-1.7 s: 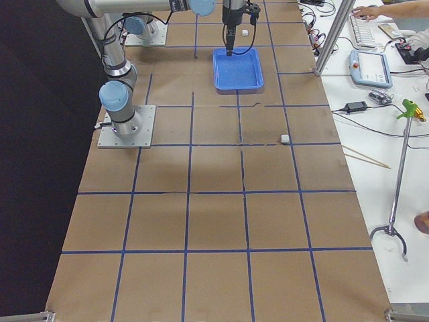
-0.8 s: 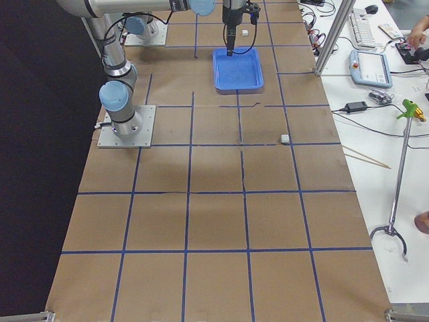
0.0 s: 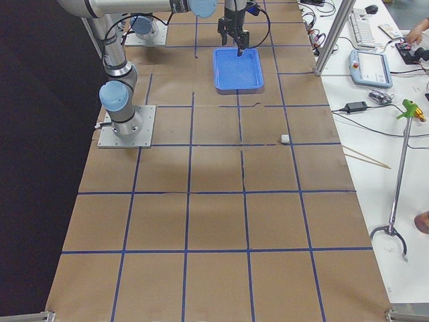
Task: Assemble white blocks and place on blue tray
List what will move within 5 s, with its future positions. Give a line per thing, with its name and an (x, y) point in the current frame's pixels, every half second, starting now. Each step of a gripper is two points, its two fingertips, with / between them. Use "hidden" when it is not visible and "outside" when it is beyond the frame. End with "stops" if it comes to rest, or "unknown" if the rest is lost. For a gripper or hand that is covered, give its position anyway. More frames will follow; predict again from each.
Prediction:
white block: hidden hidden hidden hidden hidden (245, 32) (244, 37) (243, 44) (240, 53) (235, 63) (233, 66)
robot's left gripper: (239, 7)/(238, 14) (246, 19)/(246, 27) (247, 26)/(247, 33) (246, 26)/(246, 34) (245, 29)/(245, 36) (246, 31)/(245, 34) (249, 30)/(246, 33) (247, 43)/(242, 44) (241, 58)/(235, 58) (238, 65)/(233, 64) (236, 67)/(231, 67)
robot's right gripper: (225, 46)/(239, 56) (226, 57)/(245, 62) (243, 78)/(264, 81) (274, 100)/(296, 100) (282, 119)/(303, 119) (280, 130)/(300, 129) (276, 133)/(294, 132) (274, 139)/(292, 138) (271, 141)/(289, 140) (271, 141)/(288, 140) (275, 141)/(288, 140)

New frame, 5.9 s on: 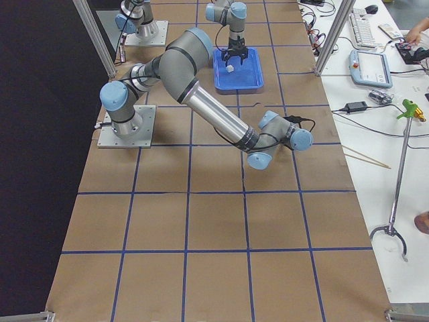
robot's left gripper: (241, 64)/(227, 66) (242, 60)/(228, 62) (243, 41)/(229, 44) (236, 17)/(224, 24) (226, 4)/(219, 12) outside/(216, 6) outside outside stops
robot's right gripper: (280, 138)/(287, 138) (282, 135)/(289, 135) (283, 117)/(290, 117) (273, 103)/(281, 102) (270, 101)/(277, 101) (261, 94)/(268, 94) (244, 78)/(251, 78) (236, 70)/(242, 70) (230, 71)/(236, 71) stops

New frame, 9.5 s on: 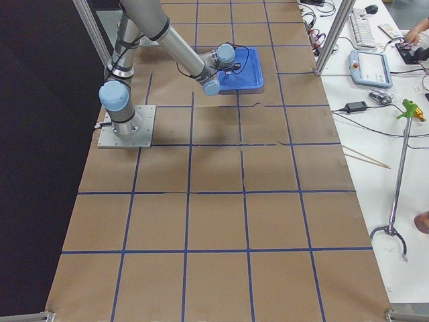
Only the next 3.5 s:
robot's right gripper: (226, 70)/(231, 70) (225, 70)/(232, 70) (224, 70)/(232, 70) (223, 70)/(234, 70) (223, 68)/(239, 69) (227, 66)/(242, 68) (230, 60)/(246, 66) (235, 54)/(246, 65)

